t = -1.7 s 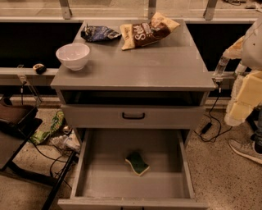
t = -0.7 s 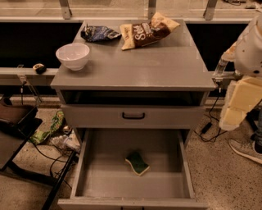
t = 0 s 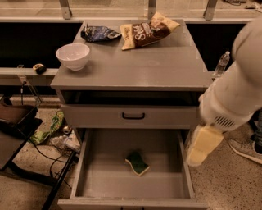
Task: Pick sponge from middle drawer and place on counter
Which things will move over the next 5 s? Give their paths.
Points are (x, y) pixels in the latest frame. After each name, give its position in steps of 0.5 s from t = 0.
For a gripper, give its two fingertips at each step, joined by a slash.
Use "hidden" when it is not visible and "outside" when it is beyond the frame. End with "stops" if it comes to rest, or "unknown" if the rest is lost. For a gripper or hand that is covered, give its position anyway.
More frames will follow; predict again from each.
white robot gripper with yellow fingers: (192, 163)/(201, 99) (181, 187)/(193, 130) (171, 189)/(186, 138) (163, 183)/(181, 137) (158, 183)/(176, 138) (145, 179)/(162, 139) (135, 174)/(150, 141) (131, 174)/(145, 145) (128, 176)/(142, 150) (128, 177)/(140, 153) (130, 174)/(140, 159)

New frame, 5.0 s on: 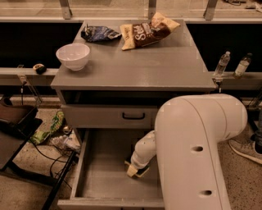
green and yellow sponge: (137, 166) (138, 167) (142, 165) (154, 164) (172, 151) (193, 129) (208, 98) (213, 69) (198, 61) (184, 59) (183, 59)
white robot gripper with yellow fingers: (130, 174)/(140, 159) (133, 173)/(139, 163) (137, 170)/(143, 162) (148, 170)/(155, 161) (165, 157)/(173, 148) (185, 135)/(194, 124) (198, 103)/(208, 91) (201, 74)/(213, 61) (187, 65)/(198, 54) (175, 63)/(184, 53) (174, 63)/(183, 52)

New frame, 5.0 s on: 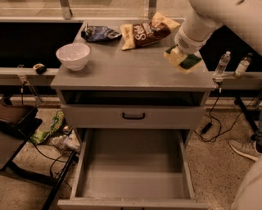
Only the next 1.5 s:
green and yellow sponge: (183, 59) (180, 63) (177, 71) (176, 78)
white robot gripper with yellow fingers: (174, 63)/(183, 52) (169, 67)/(183, 49) (163, 73)/(181, 42) (160, 77)/(180, 36)

